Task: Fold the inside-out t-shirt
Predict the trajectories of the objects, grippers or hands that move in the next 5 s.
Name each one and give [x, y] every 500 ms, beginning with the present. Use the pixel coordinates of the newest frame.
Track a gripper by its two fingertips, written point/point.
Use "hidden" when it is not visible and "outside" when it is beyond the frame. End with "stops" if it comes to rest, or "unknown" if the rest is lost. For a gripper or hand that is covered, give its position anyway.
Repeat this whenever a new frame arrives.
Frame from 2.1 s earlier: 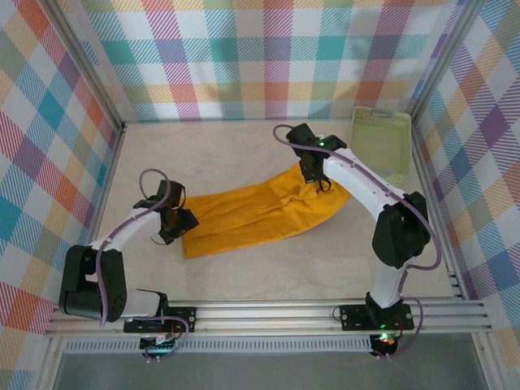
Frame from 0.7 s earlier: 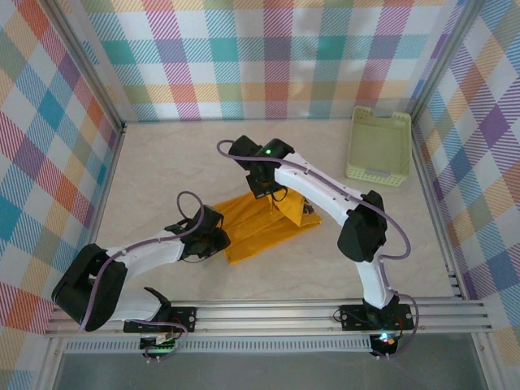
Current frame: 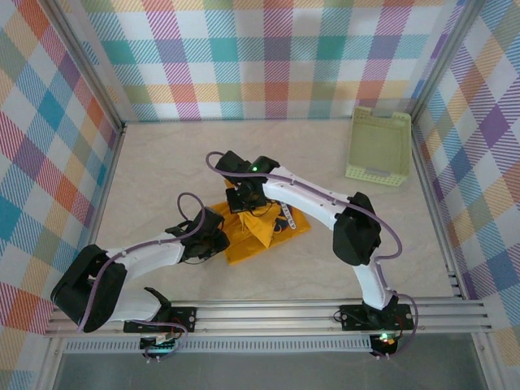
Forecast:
yellow t-shirt: [258, 222] [256, 224] [256, 225] [256, 226] [255, 226] [255, 227] [256, 227] [247, 225] [239, 232] [238, 236] [244, 237]
robot's left gripper: [219, 246]/[225, 243] [220, 246]/[226, 242] [207, 247]/[216, 240] [190, 238]/[201, 231] [190, 237]/[202, 229] [205, 240]/[218, 234] [251, 219]/[265, 215] [221, 197]/[234, 190] [200, 196]/[215, 188] [187, 260]/[202, 248] [202, 246]/[214, 237]
robot's right gripper: [241, 207]/[242, 206] [239, 205]/[241, 205] [225, 211]/[236, 209] [248, 189]/[261, 188] [239, 223]/[250, 220] [250, 197]/[263, 195] [269, 193]/[281, 193] [285, 221]/[295, 222] [271, 233]/[286, 232] [239, 201]/[257, 195] [234, 209]/[246, 204]

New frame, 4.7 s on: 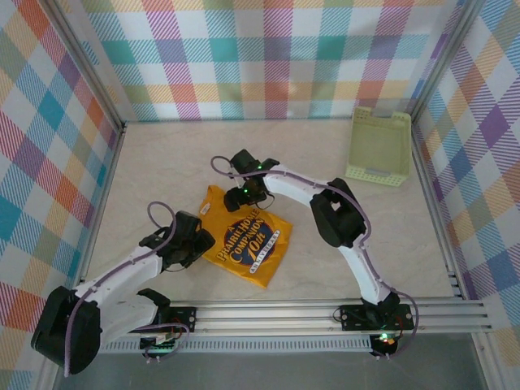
yellow t-shirt: [240, 236] [247, 237] [255, 237] [258, 237] [257, 238] [257, 239] [258, 240] [256, 230] [255, 203] [255, 154] [261, 215]
robot's left gripper: [195, 254]/[209, 242] [211, 234]/[222, 226] [213, 222]/[230, 214] [216, 225]/[228, 219] [216, 226]/[225, 222] [218, 225]/[225, 222] [228, 219]/[230, 218] [226, 207]/[227, 206] [220, 193]/[221, 192] [226, 136]/[227, 136] [235, 234]/[235, 234]
robot's right gripper: [231, 207]/[248, 201] [251, 213]/[263, 210] [282, 212]/[299, 213] [271, 205]/[286, 205] [268, 209]/[280, 207] [266, 210]/[270, 210] [280, 213]/[281, 213] [278, 200]/[279, 200] [285, 181]/[286, 181] [284, 128]/[284, 128] [298, 215]/[298, 215]

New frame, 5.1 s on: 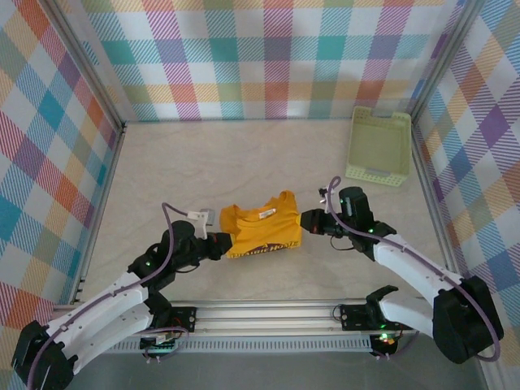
yellow t-shirt: [262, 227] [262, 234] [263, 236] [252, 218] [233, 187] [224, 173] [213, 166] [189, 154] [180, 149] stops
robot's left gripper: [233, 237]/[234, 237] [227, 238]/[231, 237] [212, 228]/[229, 225] [228, 249]/[244, 246] [206, 207]/[219, 201] [186, 177]/[206, 167] [243, 185]/[265, 184] [199, 176]/[212, 175] [178, 182]/[205, 177] [148, 210]/[176, 202] [162, 198]/[189, 193]
robot's right gripper: [298, 218]/[298, 219] [293, 228]/[294, 229] [286, 214]/[301, 215] [288, 245]/[302, 246] [258, 204]/[269, 206] [254, 166]/[271, 171] [293, 211]/[314, 215] [306, 222]/[328, 226] [330, 206]/[360, 213] [344, 194]/[373, 196] [345, 194]/[372, 195]

